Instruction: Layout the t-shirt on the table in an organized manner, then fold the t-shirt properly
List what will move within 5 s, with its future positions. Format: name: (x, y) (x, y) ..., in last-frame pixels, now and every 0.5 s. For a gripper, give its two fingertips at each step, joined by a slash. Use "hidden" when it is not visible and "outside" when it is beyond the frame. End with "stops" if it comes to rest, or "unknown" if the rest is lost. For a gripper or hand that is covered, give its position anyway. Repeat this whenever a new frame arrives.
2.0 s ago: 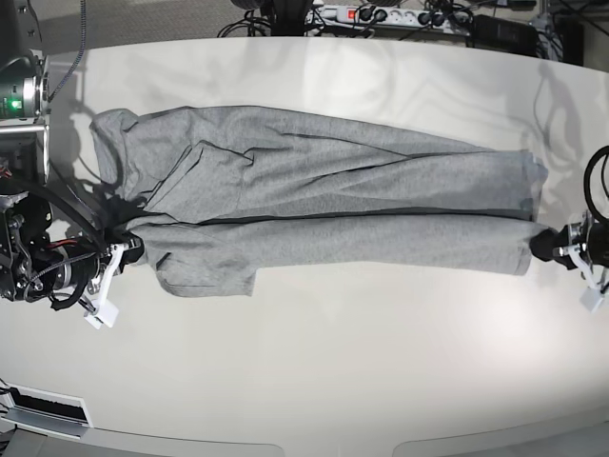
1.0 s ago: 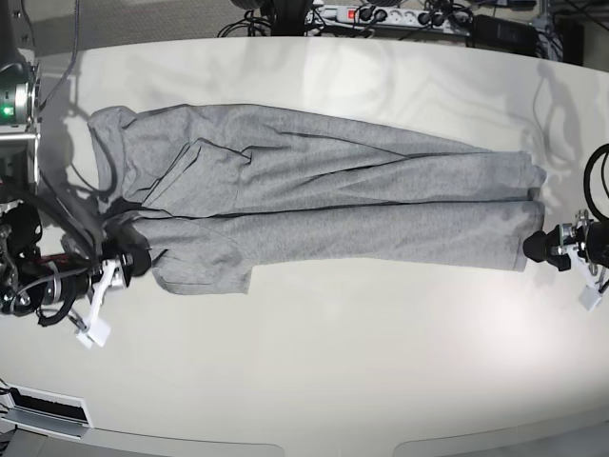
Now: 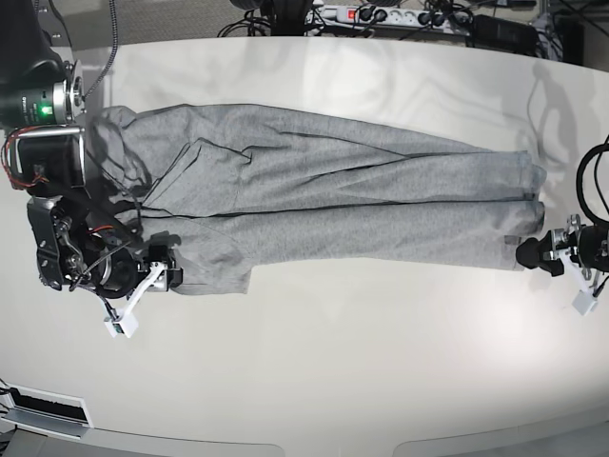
gray t-shirt: (296, 195) (296, 195) (298, 193) (304, 192) (304, 191) (304, 191) (304, 191) (304, 191) (304, 191) (303, 191) (318, 193)
robot's left gripper: (542, 247)/(525, 250) (542, 248)/(525, 251) (543, 251)/(526, 254) (543, 251)/(526, 254) (565, 264)/(550, 270) outside (602, 220)/(589, 228) (557, 211)/(540, 216) (553, 206)/(536, 210) (517, 200)/(506, 204) (527, 212)/(523, 212)
robot's right gripper: (188, 275)/(161, 278) (197, 278)/(196, 279) (210, 270)/(208, 271) (206, 176)/(205, 178) (178, 156)/(177, 158) (201, 189)/(193, 201) (197, 163)/(196, 164) (195, 162)/(194, 163) (194, 163)/(193, 164) (194, 163)/(194, 164) (199, 166)/(198, 167)

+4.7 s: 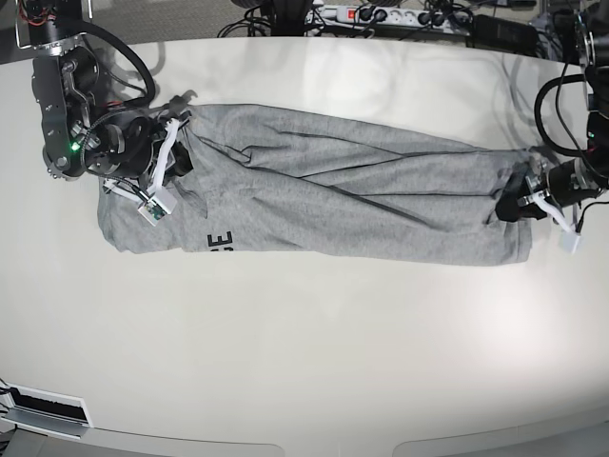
gray t-shirt: (303, 190) (328, 195) (330, 198) (306, 192) (291, 189) stops
robot's left gripper: (509, 201)/(506, 202) (545, 218)/(542, 218) (530, 237)/(528, 237) (463, 226)/(461, 227) (405, 225)/(402, 225) (369, 223)/(359, 223) (391, 257)/(391, 257) (504, 262)/(504, 262) (526, 262)/(526, 262) (518, 241)/(517, 241) (513, 233)/(513, 233)
robot's right gripper: (198, 163)/(197, 164) (200, 168)/(199, 169) (210, 170)/(209, 171) (221, 170)/(220, 171) (221, 170)/(220, 171) (221, 170)/(220, 171) (225, 191)/(224, 191) (198, 233)/(176, 245) (149, 185)/(124, 184) (161, 194)/(145, 185) (168, 187)/(158, 177)

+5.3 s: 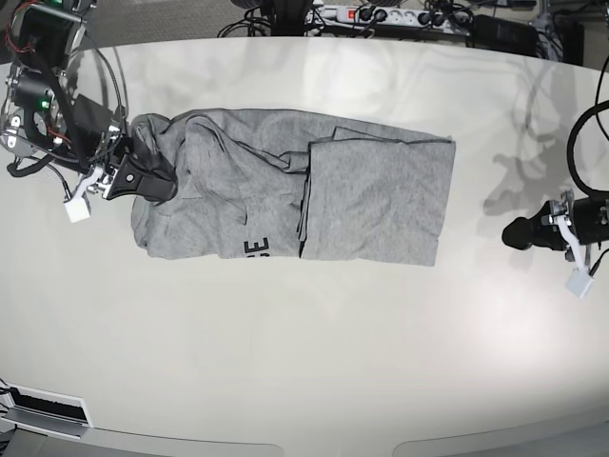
gray t-shirt: (288, 189) (287, 189) (287, 189) (288, 192) (256, 198) (243, 201) (278, 199) (295, 201) stops
robot's left gripper: (513, 233)/(513, 233) (513, 234)/(513, 234) (513, 234)/(513, 234) (513, 234)/(513, 234) (513, 234)/(513, 234) (513, 234)/(513, 234) (513, 235)/(513, 234) (513, 230)/(513, 230) (478, 219)/(477, 218) (405, 161)/(388, 133) (379, 161)/(362, 127)
robot's right gripper: (172, 189)/(165, 180) (168, 193)/(154, 185) (178, 192)/(164, 184) (180, 198)/(177, 198) (139, 227)/(135, 230) (225, 229)/(220, 233) (373, 190)/(344, 230) (385, 201)/(361, 245) (303, 253)/(301, 254) (296, 248)/(285, 261) (295, 248)/(284, 261)

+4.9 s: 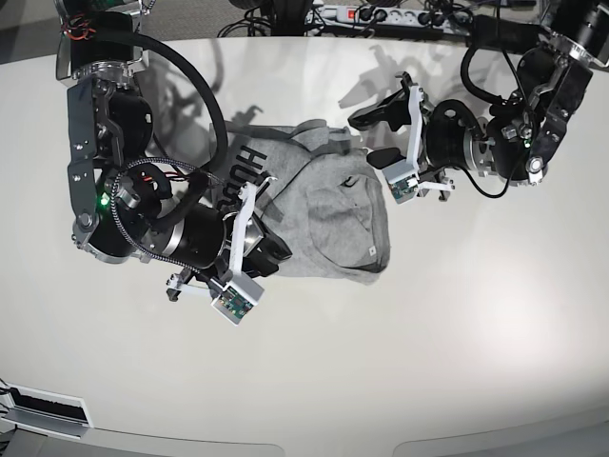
robot's left gripper: (382, 158)/(366, 125) (376, 190)/(358, 156) (375, 176)/(374, 175) (422, 212)/(421, 211) (436, 172)/(436, 171) (438, 177)/(426, 159) (394, 158)/(394, 158) (353, 105)/(353, 104) (362, 144)/(362, 143) (393, 213)/(393, 213) (401, 230)/(401, 229)
robot's right gripper: (295, 248)/(284, 261) (296, 246)/(285, 260) (296, 246)/(285, 260) (296, 246)/(285, 260) (296, 246)/(285, 260) (293, 249)/(284, 261) (272, 296)/(271, 297) (264, 274)/(263, 275) (247, 243)/(246, 244) (268, 190)/(267, 191) (258, 197)/(257, 198)

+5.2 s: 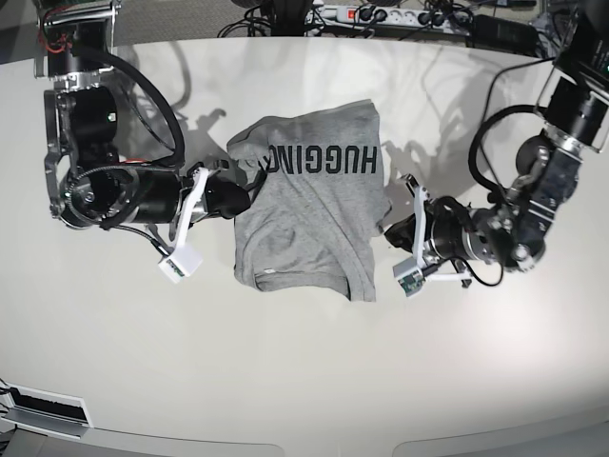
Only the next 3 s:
robot's left gripper: (403, 237)/(403, 237) (400, 183)/(400, 182) (433, 29)/(432, 28) outside outside outside (364, 13)/(363, 12)
robot's right gripper: (250, 203)/(249, 204) (222, 181)/(221, 182) (126, 81)/(125, 82) outside outside outside outside

